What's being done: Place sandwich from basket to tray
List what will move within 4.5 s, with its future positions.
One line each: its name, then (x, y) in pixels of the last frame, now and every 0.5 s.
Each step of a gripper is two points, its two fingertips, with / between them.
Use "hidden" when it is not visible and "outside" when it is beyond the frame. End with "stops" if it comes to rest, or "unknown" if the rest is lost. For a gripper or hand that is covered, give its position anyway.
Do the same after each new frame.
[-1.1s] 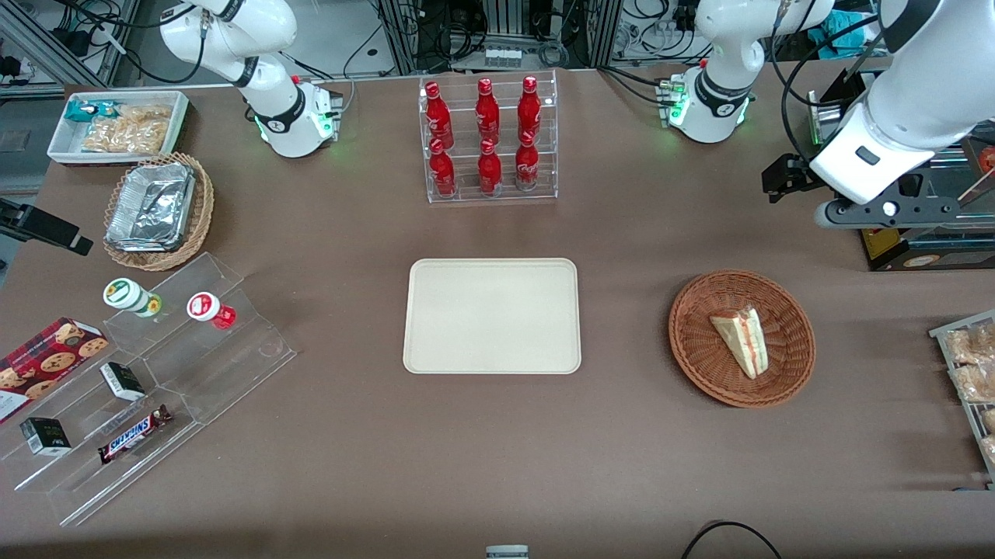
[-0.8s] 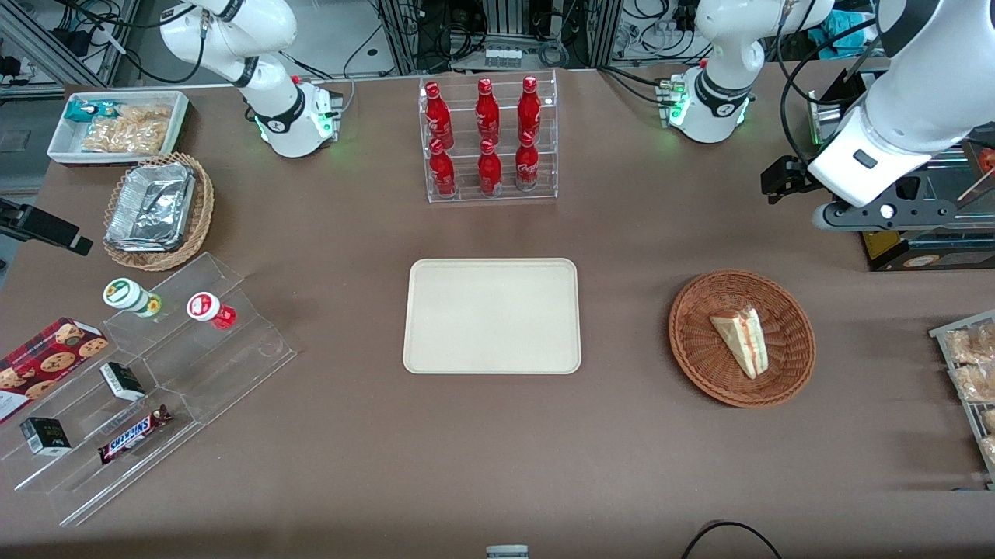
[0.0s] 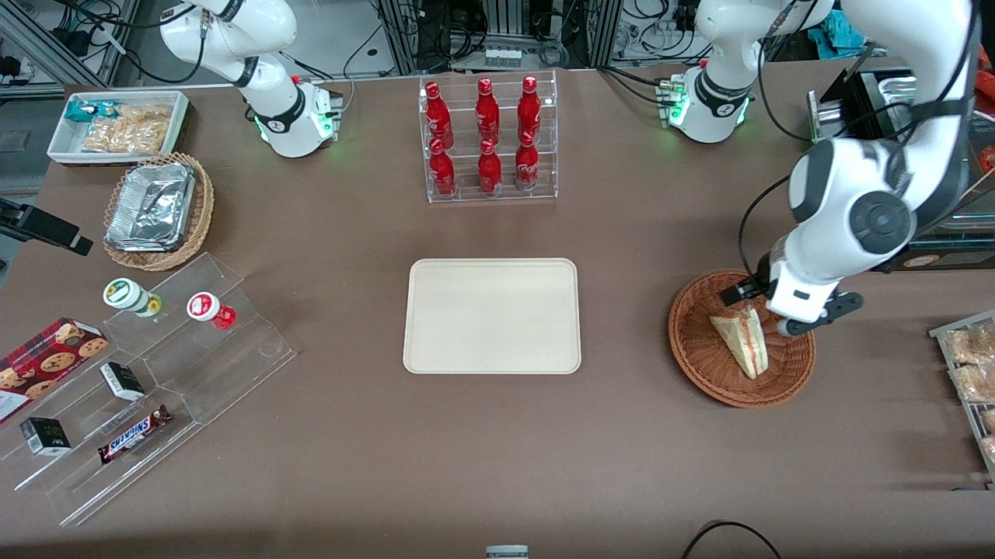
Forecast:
wrapped triangular sandwich: (743, 340) (743, 340) (743, 340) (678, 324) (553, 306) (492, 298) (482, 293) stops
gripper: (731, 298)/(773, 279) (728, 318)/(761, 296) (727, 327)/(747, 313) (686, 300)/(695, 297) (539, 266)/(548, 265) (478, 268)/(488, 267) (487, 307)/(526, 298) (615, 309)/(667, 292) (783, 265)/(846, 257) (786, 162)/(856, 154)

